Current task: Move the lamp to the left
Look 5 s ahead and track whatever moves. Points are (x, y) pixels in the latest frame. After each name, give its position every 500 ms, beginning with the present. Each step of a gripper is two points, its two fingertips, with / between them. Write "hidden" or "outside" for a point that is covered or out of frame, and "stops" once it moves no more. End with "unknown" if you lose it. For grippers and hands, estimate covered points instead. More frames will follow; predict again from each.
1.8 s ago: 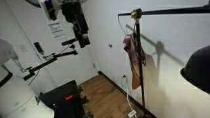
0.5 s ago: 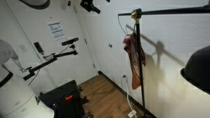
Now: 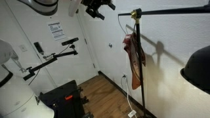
gripper: (115, 8)/(105, 18) (116, 7)/(106, 17) (119, 8)/(111, 16) (123, 12)/(114, 18) (124, 22)/(115, 26) (125, 21)/(116, 25) (130, 13)/(121, 17) (129, 7)/(121, 11) (134, 16)/(126, 18) (136, 18)/(128, 20) (135, 13)/(127, 16)

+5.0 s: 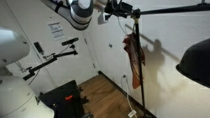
gripper: (135, 13)/(127, 16) (133, 15)/(125, 18) (125, 18)/(118, 22) (123, 12)/(117, 15) (123, 14)/(117, 17) (128, 17)/(123, 20) (133, 19)/(127, 22) (138, 21)/(131, 24) (142, 25)/(135, 27) (142, 20)/(134, 23) (143, 21)/(136, 24)

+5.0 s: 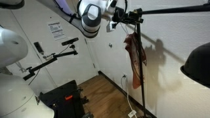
black floor lamp: (164, 55) (163, 55) (162, 55) (158, 60) (154, 64) (158, 67) (159, 68) (157, 66) (156, 61) (153, 55) (150, 51)
reddish-brown patterned cloth: (136, 59) (135, 59) (134, 59) (129, 61) (124, 63) (128, 63) (131, 63) (126, 63) (121, 63) (118, 62) (115, 62)
gripper: (143, 21)/(136, 24) (142, 23)/(140, 24) (140, 23)/(138, 24) (133, 25)/(131, 26) (130, 26)/(128, 27) (135, 27)/(133, 27) (141, 27)/(139, 27) (134, 27)/(132, 27) (128, 27)/(126, 27) (125, 26)/(122, 27) (120, 27)/(118, 28)

